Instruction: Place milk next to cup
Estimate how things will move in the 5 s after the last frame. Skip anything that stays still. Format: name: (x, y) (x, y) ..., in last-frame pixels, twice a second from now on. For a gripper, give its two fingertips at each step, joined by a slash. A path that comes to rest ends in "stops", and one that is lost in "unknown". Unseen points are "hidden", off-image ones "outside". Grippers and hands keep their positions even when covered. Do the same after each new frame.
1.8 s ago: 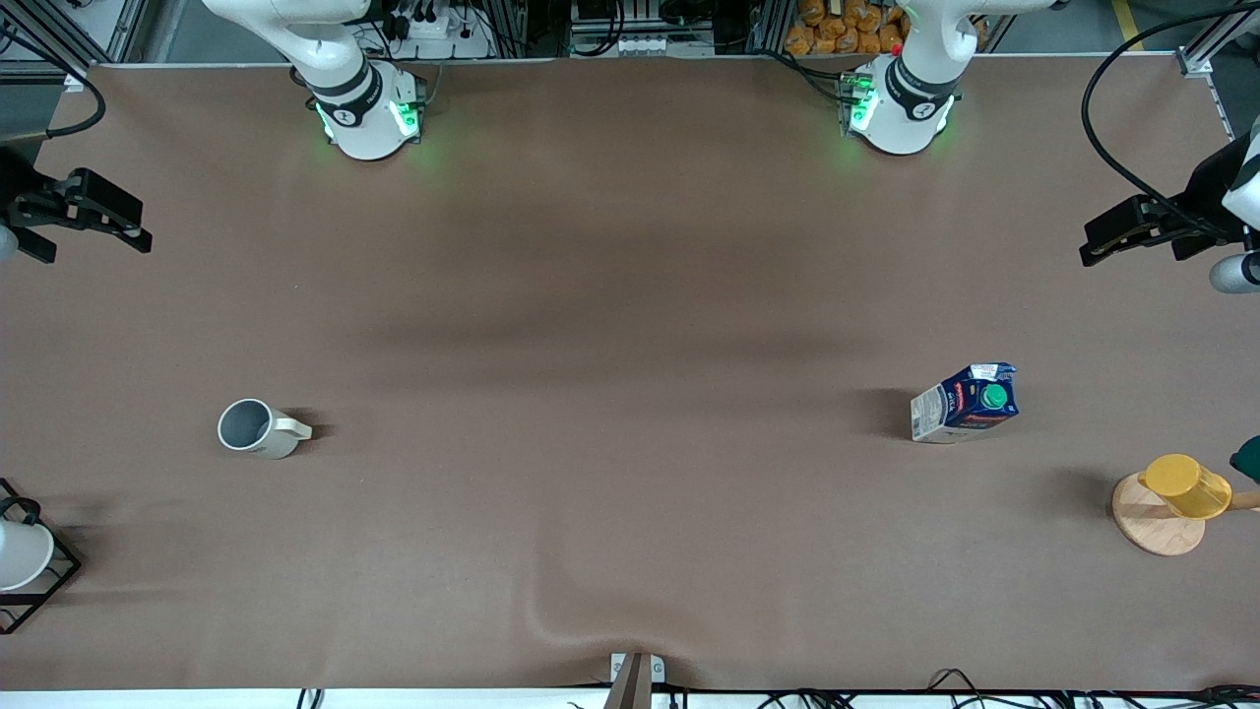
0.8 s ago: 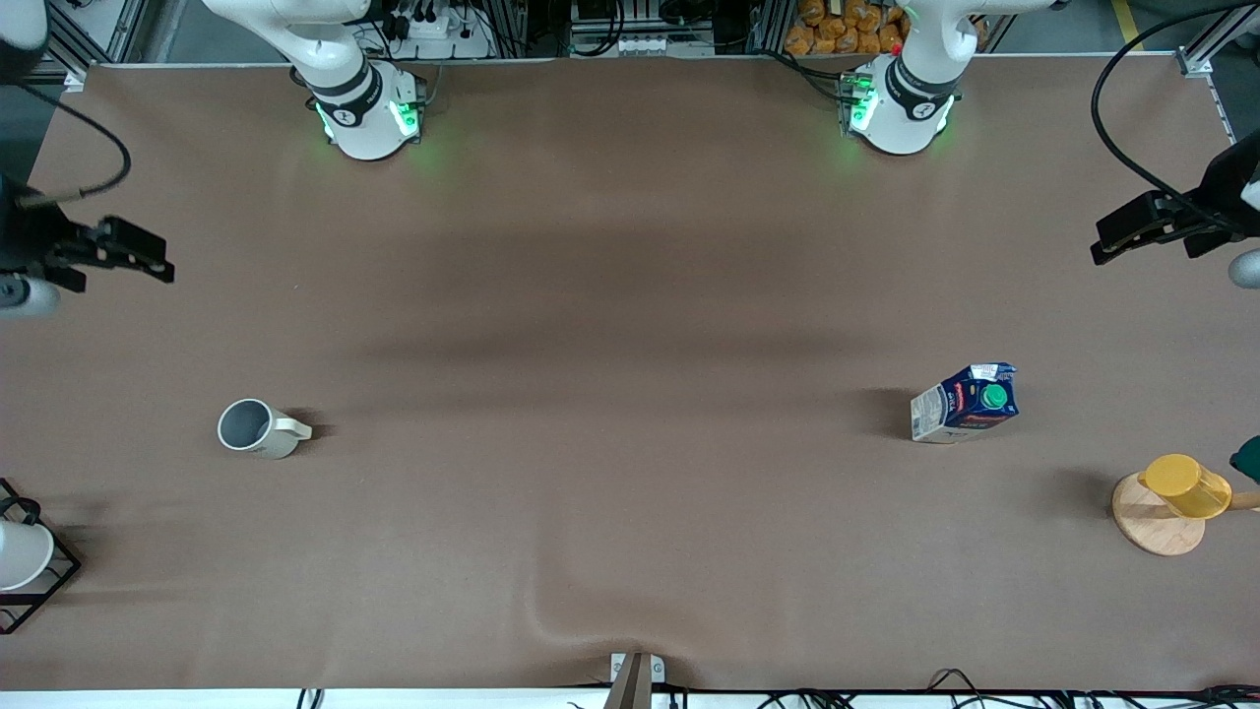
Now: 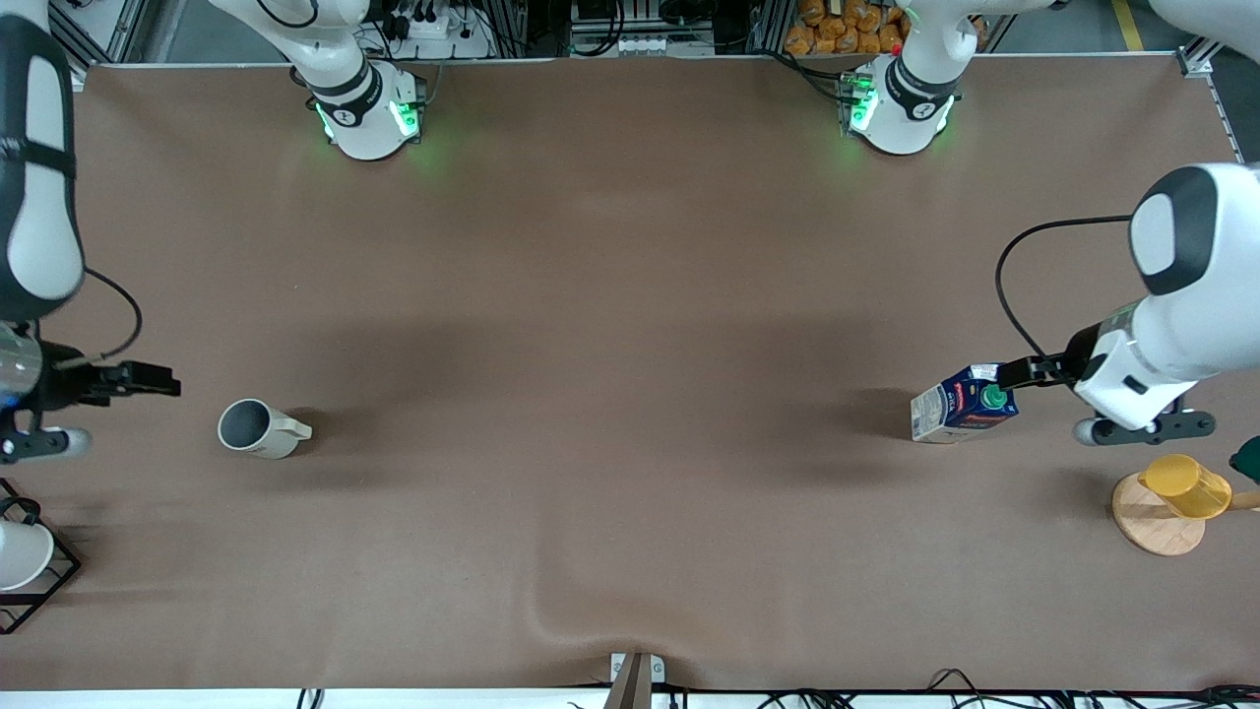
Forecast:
grey mug: (260, 427) (260, 427) (260, 427) (260, 427) (267, 424) (365, 417) (482, 404) (600, 395) (648, 394) stops
blue and white milk carton: (965, 402) (965, 402) (965, 402) (965, 402) (967, 405) (977, 409) (988, 412) (979, 411) (955, 404) (899, 387) (822, 366)
robot's left gripper: (1005, 384)/(1070, 377) (975, 394)/(1035, 388) (965, 394)/(1025, 388) (970, 393)/(1010, 389) (974, 395)/(1006, 392) (982, 400)/(1011, 398) (1000, 396)/(1032, 396) (992, 394)/(1024, 395) (963, 386)/(996, 389) (917, 366)/(949, 371) (834, 338)/(865, 346)
robot's right gripper: (108, 397)/(174, 388) (151, 432)/(208, 423) (180, 441)/(226, 429) (216, 437)/(248, 428) (231, 429)/(234, 429) (288, 430)/(290, 430) (450, 393)/(453, 394) (585, 379)/(587, 380) (624, 378)/(627, 379) (622, 378)/(637, 385) (544, 366)/(594, 393)

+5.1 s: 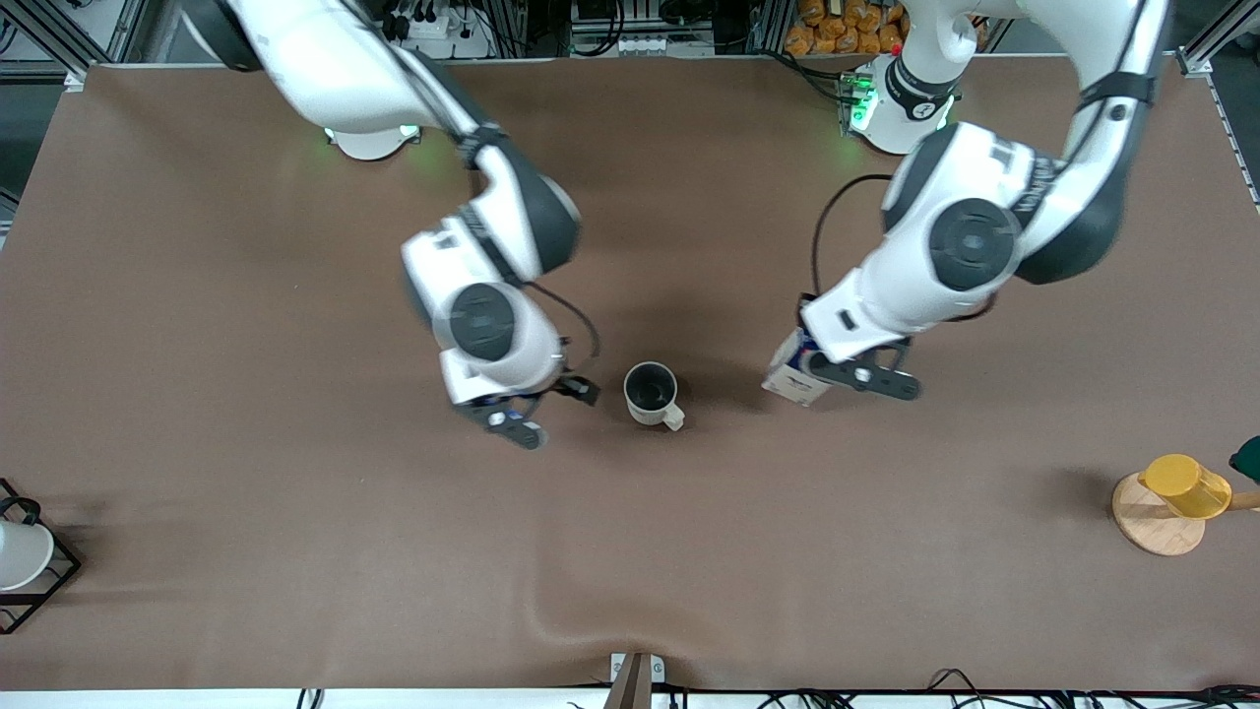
blue and white milk carton: (809, 362) (746, 326) (706, 310) (689, 314) (682, 324) stops
robot's left gripper: (817, 332)/(848, 340) (735, 295)/(764, 303) (699, 281)/(726, 289) (681, 293)/(708, 300) (669, 300)/(697, 307) (667, 314)/(693, 321) (663, 315)/(692, 323) (645, 311)/(702, 325) (703, 287)/(776, 291) (1035, 348)/(1118, 343) (1127, 330)/(1202, 314)
robot's right gripper: (527, 365)/(580, 391) (380, 355)/(442, 374) (207, 360)/(274, 369) (101, 318)/(174, 312) (69, 271)/(152, 261) (71, 302)/(150, 294) (75, 298)/(154, 286) (70, 296)/(152, 286) (74, 291)/(160, 279) (67, 290)/(154, 278) (76, 283)/(162, 275)

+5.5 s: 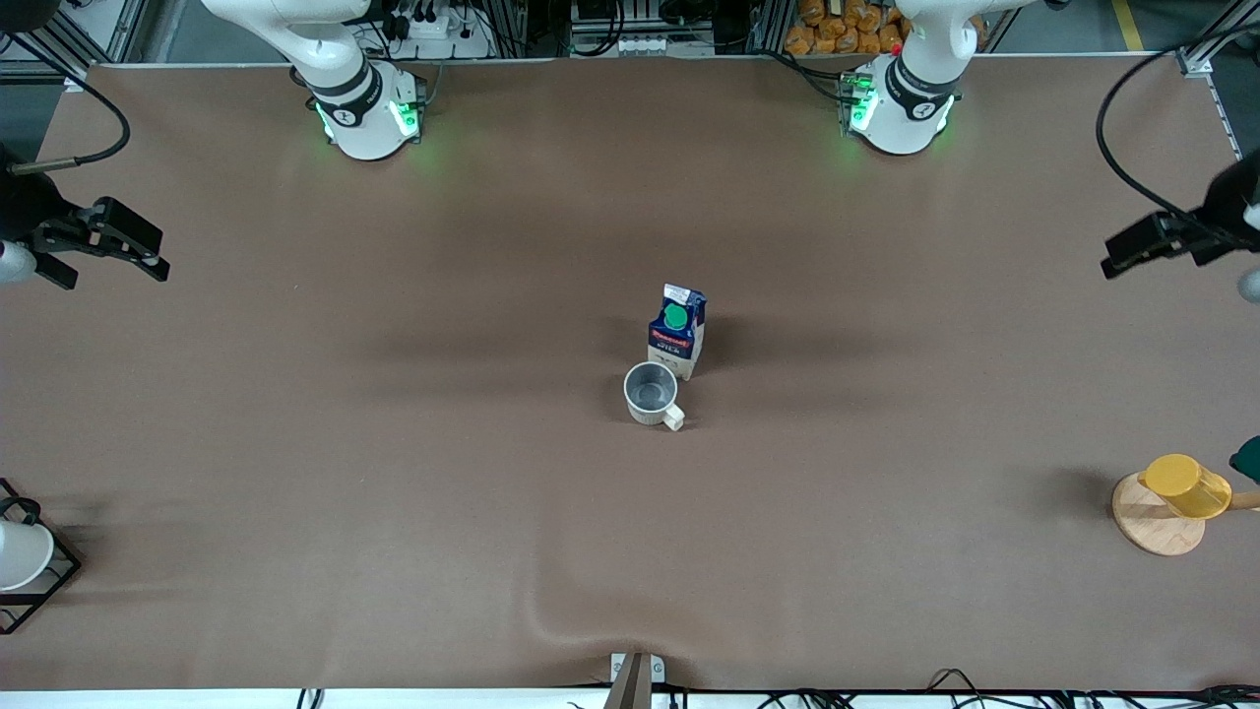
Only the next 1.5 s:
robot's left gripper: (1109, 274)/(1192, 260) (1102, 245)/(1185, 234) (1104, 241)/(1187, 231) (1076, 235)/(1160, 234)

